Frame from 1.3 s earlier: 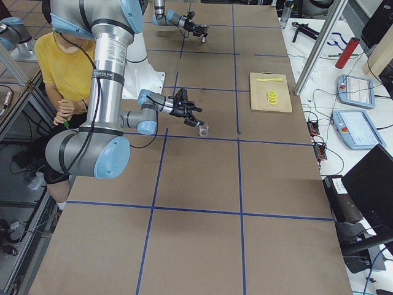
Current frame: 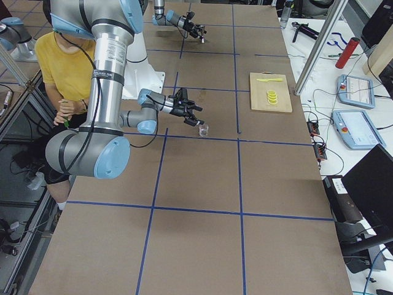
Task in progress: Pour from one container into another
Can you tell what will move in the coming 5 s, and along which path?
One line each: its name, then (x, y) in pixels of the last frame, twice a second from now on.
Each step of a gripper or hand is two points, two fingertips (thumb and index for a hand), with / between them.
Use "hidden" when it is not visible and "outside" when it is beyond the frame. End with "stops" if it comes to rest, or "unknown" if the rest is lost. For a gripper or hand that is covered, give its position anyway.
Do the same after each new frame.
human hand on the left: (66, 118)/(63, 122) (67, 118)/(63, 122) (67, 118)/(64, 122) (67, 117)/(64, 122) (68, 115)/(65, 119) (68, 113)/(66, 117) (68, 111)/(66, 115) (68, 110)/(65, 114) outside outside outside
robot's left gripper: (206, 35)/(203, 40) (206, 35)/(202, 40) (204, 32)/(200, 37) (199, 34)/(194, 39) (199, 28)/(195, 32) (202, 21)/(198, 24) (208, 14)/(204, 18) (214, 12)/(209, 19) (228, 9)/(224, 18) (243, 1)/(238, 10) outside/(243, 5)
robot's right gripper: (202, 111)/(204, 123) (202, 110)/(204, 122) (202, 110)/(204, 122) (202, 110)/(204, 122) (202, 110)/(204, 122) (202, 110)/(204, 123) (202, 111)/(204, 123) (202, 111)/(204, 123) (203, 111)/(204, 123) (214, 113)/(216, 126) (234, 125)/(238, 138)

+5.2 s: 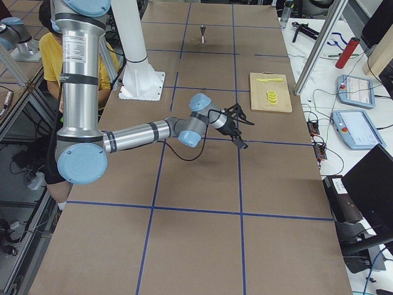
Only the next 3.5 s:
robot's left gripper: outside/(240, 4) outside/(234, 1) outside/(229, 1) outside/(223, 2) outside/(216, 4) (217, 1)/(214, 5) outside/(219, 4) outside/(218, 4)
robot's right gripper: (240, 135)/(246, 147) (237, 160)/(248, 174) (219, 180)/(226, 199) (212, 183)/(218, 203) (213, 183)/(218, 203) (209, 186)/(214, 206) (206, 189)/(209, 209) (207, 188)/(210, 209)

